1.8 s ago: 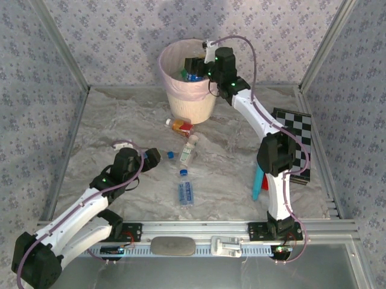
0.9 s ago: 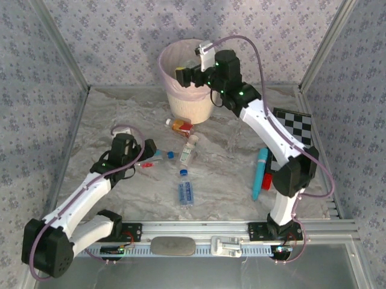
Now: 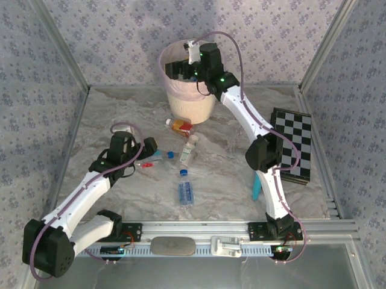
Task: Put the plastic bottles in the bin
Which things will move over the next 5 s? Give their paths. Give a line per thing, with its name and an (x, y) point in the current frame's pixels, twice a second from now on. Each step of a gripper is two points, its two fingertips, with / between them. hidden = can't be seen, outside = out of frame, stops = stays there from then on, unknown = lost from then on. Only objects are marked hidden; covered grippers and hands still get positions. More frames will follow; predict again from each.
clear bottle with blue cap and red flower label: (155, 158) (155, 158) (155, 158) (158, 160) (158, 158) (157, 156) (157, 138) (159, 88) (164, 50) (170, 38) (174, 51)
robot's left gripper: (131, 146)/(151, 139) (132, 147)/(152, 142) (139, 150)/(158, 146) (146, 153)/(165, 150) (151, 160)/(168, 160) (154, 162)/(164, 163) (152, 147)/(161, 147) (151, 91)/(160, 91) (159, 48)/(168, 49) (165, 45)/(174, 46) (165, 51)/(180, 53)
robot's right gripper: (167, 65)/(185, 59) (180, 80)/(201, 71) (209, 120)/(231, 114) (220, 123)/(243, 121) (219, 123)/(241, 122) (222, 123)/(244, 122) (228, 122)/(248, 125) (225, 127)/(244, 131) (226, 130)/(245, 133) (228, 131)/(247, 135) (229, 132)/(248, 136)

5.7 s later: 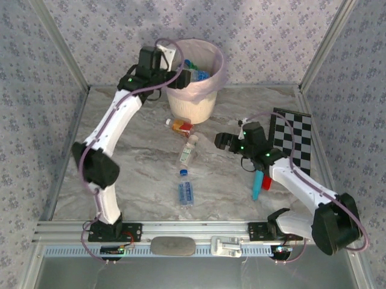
clear bottle with white cap: (188, 152) (188, 152) (188, 152) (188, 151) (192, 151) (198, 150) (214, 132) (229, 84) (216, 50) (207, 53) (202, 68)
robot's left gripper: (166, 67)/(185, 71) (148, 108)/(168, 106) (139, 150)/(157, 143) (135, 158)/(151, 148) (135, 158)/(151, 148) (136, 158)/(151, 148) (139, 158)/(155, 148) (142, 154)/(158, 146) (139, 153)/(156, 145) (137, 156)/(153, 148) (136, 157)/(153, 149)
robot's right gripper: (218, 138)/(236, 142) (191, 148)/(210, 150) (178, 148)/(197, 151) (176, 150)/(196, 154) (183, 151)/(198, 155) (187, 151)/(197, 154) (208, 131)/(217, 133) (225, 79)/(237, 79) (209, 51)/(221, 49) (201, 53)/(215, 50) (196, 55)/(218, 50)

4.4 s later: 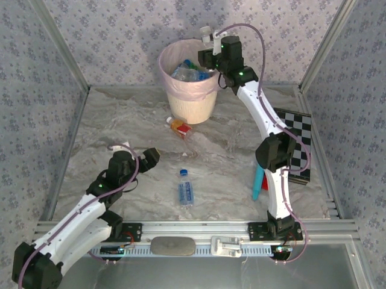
clear bottle with white cap: (208, 49) (202, 68) stops
water bottle with blue label: (186, 189) (186, 189) (186, 189) (186, 189) (186, 189) (186, 189) (186, 189) (182, 182) (177, 171) (167, 154) (151, 105)
robot's left gripper: (137, 156)/(154, 148) (136, 157)/(153, 149) (139, 159)/(156, 151) (152, 158)/(171, 154) (167, 173)/(187, 174) (179, 181)/(200, 186) (179, 183)/(200, 188) (182, 182)/(195, 186) (180, 179)/(191, 182) (161, 152)/(171, 151) (141, 102)/(152, 101)
robot's right gripper: (203, 52)/(215, 49) (197, 55)/(218, 50) (198, 59)/(221, 54) (208, 103)/(229, 100) (219, 135)/(238, 139) (222, 130)/(241, 136) (224, 131)/(243, 137) stops

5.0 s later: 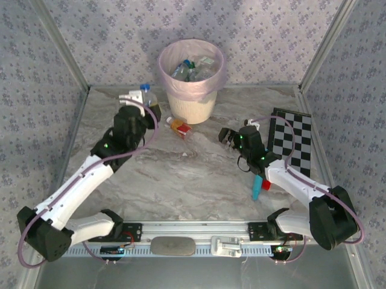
water bottle with blue label: (151, 105) (176, 65) (190, 51) (186, 67) stops
bottle with orange and red label: (180, 128) (180, 128) (180, 128) (180, 128) (180, 128) (180, 128) (180, 128) (176, 128) (172, 128) stops
robot's left gripper: (141, 103)/(152, 102) (165, 64)/(176, 66) (183, 46)/(194, 48) (181, 56)/(202, 58) (164, 67)/(187, 69) (141, 120)/(162, 115) (115, 149)/(133, 137) (118, 158)/(133, 146) stops
robot's right gripper: (224, 132)/(243, 138) (223, 130)/(242, 137) (224, 131)/(243, 137) (226, 131)/(245, 138) (225, 134)/(244, 141) (204, 143)/(223, 143) (179, 139)/(197, 132) (173, 138)/(189, 128) (165, 145)/(181, 134) (171, 140)/(187, 130) (166, 137)/(182, 127)

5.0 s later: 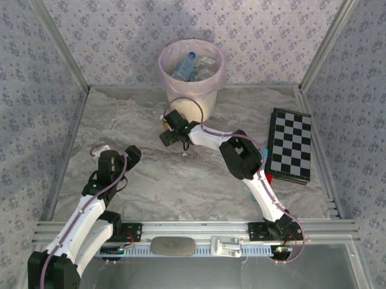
clear bottle with white cap: (203, 68) (203, 68) (203, 68) (203, 68) (203, 68) (203, 68) (203, 71) (203, 71) (203, 71) (203, 72) (207, 75)
bottle with orange and red label: (169, 128) (168, 129) (171, 134) (189, 93) (208, 52) (204, 59) (201, 59) (200, 59) (200, 57) (201, 55) (207, 58)
robot's left gripper: (118, 160)/(132, 146) (118, 160)/(132, 146) (122, 159)/(137, 146) (137, 152)/(153, 143) (148, 151)/(165, 144) (149, 152)/(166, 146) (148, 153)/(165, 146) (142, 151)/(160, 144) (137, 149)/(155, 141) (128, 149)/(146, 140) (110, 145)/(130, 135)
robot's right gripper: (166, 137)/(182, 127) (168, 137)/(176, 131) (171, 144)/(179, 138) (190, 104)/(200, 98) (202, 63)/(214, 61) (199, 68)/(210, 67) (193, 63)/(215, 62) (196, 64)/(218, 61) (182, 62)/(201, 61) (181, 62)/(199, 62) (224, 79)/(246, 76)

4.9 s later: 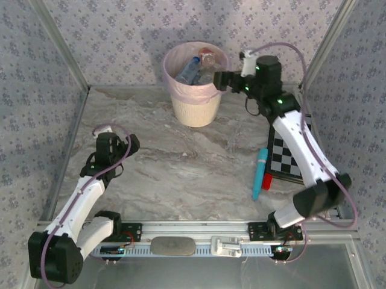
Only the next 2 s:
robot's left gripper: (111, 146)/(130, 136) (111, 140)/(132, 132) (109, 136)/(131, 133) (112, 134)/(134, 134) (104, 138)/(125, 135)
robot's right gripper: (216, 74)/(238, 71) (253, 131)/(276, 133) (264, 148)/(286, 152) (259, 138)/(280, 140) (261, 137)/(282, 139)

